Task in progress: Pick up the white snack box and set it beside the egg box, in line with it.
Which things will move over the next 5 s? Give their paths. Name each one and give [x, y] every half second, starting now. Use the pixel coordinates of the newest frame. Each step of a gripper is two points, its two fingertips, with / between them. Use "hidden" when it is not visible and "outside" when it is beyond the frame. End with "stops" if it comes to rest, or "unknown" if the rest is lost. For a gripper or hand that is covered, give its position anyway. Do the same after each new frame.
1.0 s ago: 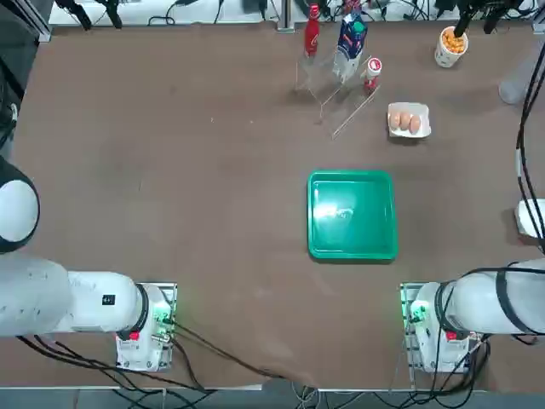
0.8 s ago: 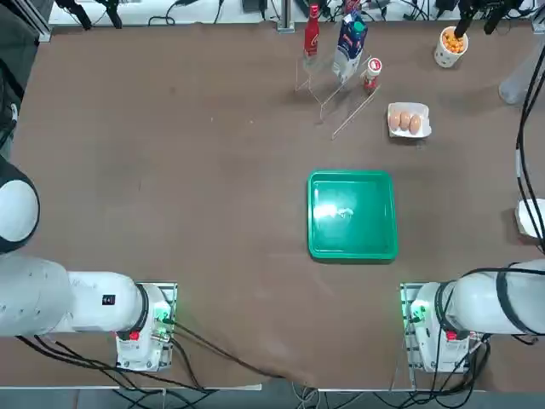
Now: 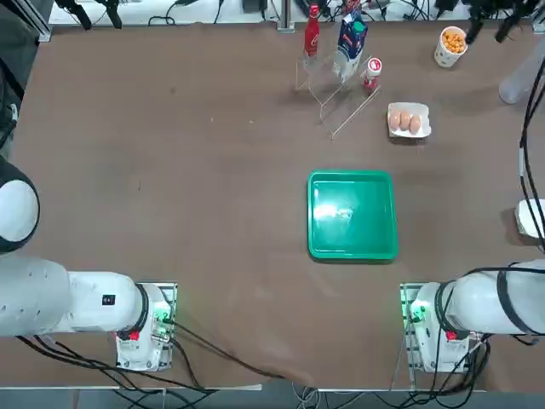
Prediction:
white snack box: [536, 218] [536, 218] [536, 218] [536, 218] [536, 218] [537, 218] [538, 216] [541, 209] [543, 202] [532, 161] [485, 124]
right gripper: [468, 43]/[499, 41] [516, 92]/[543, 91] [534, 163]/[543, 163] [527, 200]/[543, 201] [519, 217]/[543, 219] [515, 221]/[533, 225] [518, 220]/[524, 225] [521, 208]/[528, 213] [525, 196]/[531, 200] [511, 156]/[517, 158] [465, 124]/[470, 123]

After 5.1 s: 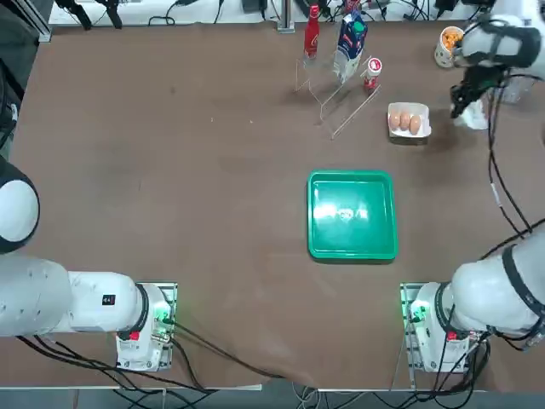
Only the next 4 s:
white snack box: [473, 114] [461, 119] stops
right gripper: [453, 116]/[458, 114] [443, 121]/[448, 119] [442, 121]/[447, 119] [443, 117]/[451, 114] [445, 106]/[460, 104] [447, 96]/[468, 95] [457, 55]/[483, 56] [464, 19]/[494, 18] [457, 17]/[488, 14]

